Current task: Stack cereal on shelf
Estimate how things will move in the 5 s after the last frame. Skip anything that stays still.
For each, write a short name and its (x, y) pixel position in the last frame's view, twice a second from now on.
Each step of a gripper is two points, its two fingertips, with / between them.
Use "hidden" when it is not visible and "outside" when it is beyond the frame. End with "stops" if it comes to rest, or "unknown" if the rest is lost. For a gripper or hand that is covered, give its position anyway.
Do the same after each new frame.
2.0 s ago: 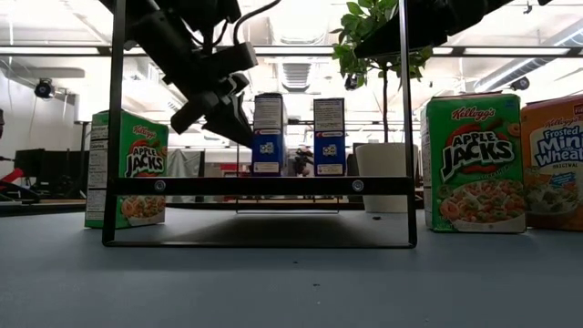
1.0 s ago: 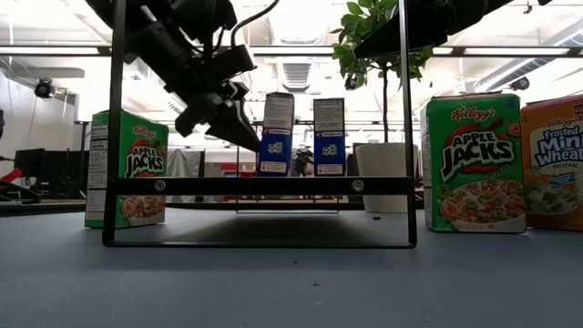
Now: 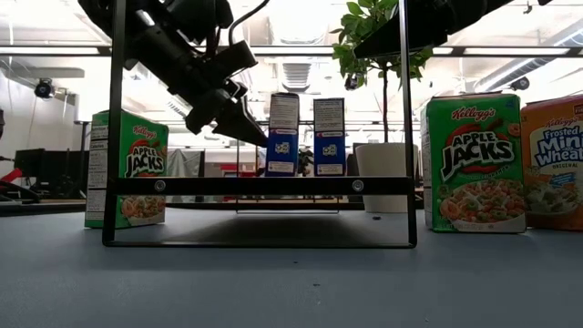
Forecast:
robot's left gripper: (266, 144)/(266, 144) (257, 122)/(257, 122) (273, 129)/(273, 129) (257, 134)/(257, 134) (266, 135)/(266, 135) (265, 136)/(265, 136) (264, 146)/(264, 146) (272, 155)/(272, 155) (272, 156)/(272, 156) (270, 155)/(270, 155) (274, 151)/(274, 151)

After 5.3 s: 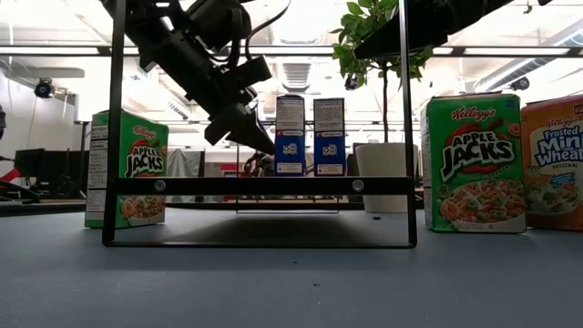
robot's left gripper: (274, 151)/(274, 151) (267, 139)/(267, 139) (276, 150)/(276, 150) (278, 149)/(278, 149) (277, 149)/(277, 149) (258, 71)/(258, 71) (239, 24)/(239, 24) (241, 29)/(241, 29) (242, 26)/(242, 26) (246, 15)/(246, 15) (247, 13)/(247, 13)
robot's right gripper: (354, 51)/(354, 51) (353, 50)/(353, 50) (353, 50)/(353, 50) (353, 50)/(353, 50) (353, 50)/(353, 50) (356, 24)/(356, 24) (441, 69)/(441, 69) (463, 77)/(461, 79) (469, 69)/(458, 72) (440, 71)/(431, 73) (431, 70)/(424, 75)

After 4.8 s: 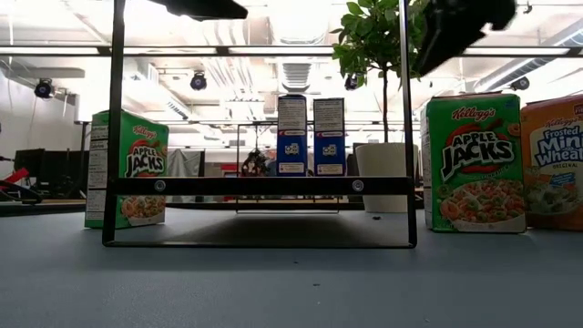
orange Mini-Wheats cereal box: hidden hidden hidden hidden (447, 146) (387, 116) (339, 108) (321, 122) stops
robot's left gripper: (246, 14)/(246, 14) (247, 13)/(247, 13) (248, 10)/(248, 10) (248, 10)/(248, 10) (249, 9)/(249, 9) (246, 15)/(246, 15) (241, 17)/(241, 17) (237, 13)/(237, 13) outside (287, 55)/(287, 55) (294, 71)/(294, 71)
robot's right gripper: (418, 69)/(414, 66) (456, 93)/(442, 99) (462, 127)/(444, 124) (459, 130)/(444, 133) (436, 98)/(431, 103) (374, 13)/(375, 26) (322, 78)/(325, 85) (298, 71)/(306, 81) (342, 51)/(342, 58) (354, 79)/(354, 80) (346, 90)/(346, 90)

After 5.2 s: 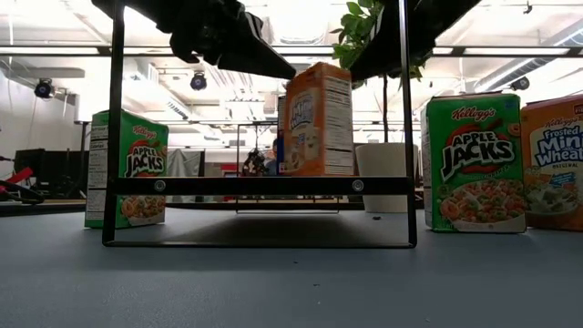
orange Mini-Wheats cereal box: (319, 121) (317, 121) (316, 121) (320, 121) (332, 118) stops
green Apple Jacks cereal box: (128, 169) (128, 169) (128, 169) (128, 169) (128, 169) (128, 169) (128, 169) (128, 169) (128, 169) (126, 169) (156, 122)
robot's left gripper: (294, 72)/(294, 72) (292, 74)/(292, 74) (270, 30)/(270, 30) (260, 10)/(260, 10) (259, 10)/(259, 10) (260, 10)/(260, 10) (217, 34)/(217, 34) (128, 99)/(132, 94) (131, 119)/(151, 106) (131, 138)/(149, 128) (132, 135)/(143, 128)
robot's right gripper: (344, 75)/(344, 75) (336, 53)/(336, 53) (296, 64)/(296, 64) (303, 74)/(303, 74) (311, 68)/(311, 68) (314, 56)/(314, 56) (324, 20)/(324, 20) (331, 9)/(331, 9) (333, 6)/(333, 6) (333, 7)/(333, 7) (335, 10)/(335, 10)

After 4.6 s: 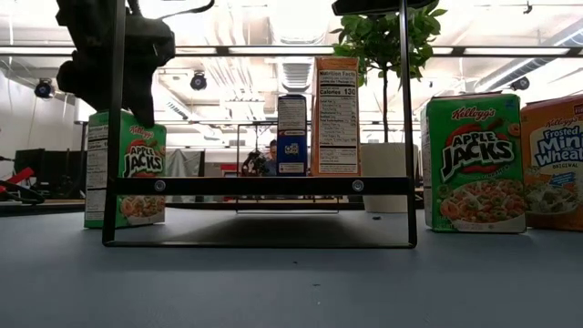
green Apple Jacks cereal box: (126, 169) (163, 110) (204, 79) (236, 109) (249, 144) (254, 149) (256, 149) (256, 149) (260, 149) (266, 149) (269, 149)
robot's left gripper: (131, 138)/(148, 128) (136, 124)/(145, 116) (210, 21)/(199, 20) (245, 86)/(235, 88) (255, 119)/(243, 123) (263, 117)/(247, 123) (249, 85)/(239, 85) (230, 133)/(230, 133) (252, 136)/(252, 136) (245, 154)/(245, 154) (263, 147)/(263, 147)
robot's right gripper: (333, 7)/(333, 7) (335, 11)/(335, 11) (335, 11)/(335, 11) (335, 11)/(335, 11) (336, 12)/(336, 12) (336, 12)/(336, 12) (339, 19)/(339, 19) (342, 24)/(342, 24) stops

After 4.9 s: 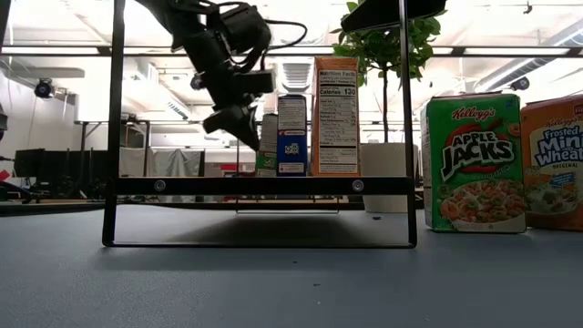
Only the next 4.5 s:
green Apple Jacks cereal box: (270, 149) (269, 149) (275, 149) (283, 149) (284, 149) (285, 149) hidden hidden hidden hidden
robot's left gripper: (258, 150)/(258, 150) (263, 149)/(263, 149) (265, 157)/(265, 157) (267, 156)/(267, 156) (273, 152)/(273, 152) (267, 145)/(267, 145) (273, 164)/(273, 164) (273, 153)/(273, 153) (260, 70)/(260, 70) (233, 33)/(233, 33)
robot's right gripper: (342, 25)/(342, 25) (342, 25)/(342, 25) (342, 25)/(342, 25) (342, 24)/(342, 24) (340, 15)/(340, 15) (355, 25)/(355, 25) (357, 25)/(357, 25) (357, 25)/(357, 25) (323, 23)/(323, 23) (288, 44)/(288, 44)

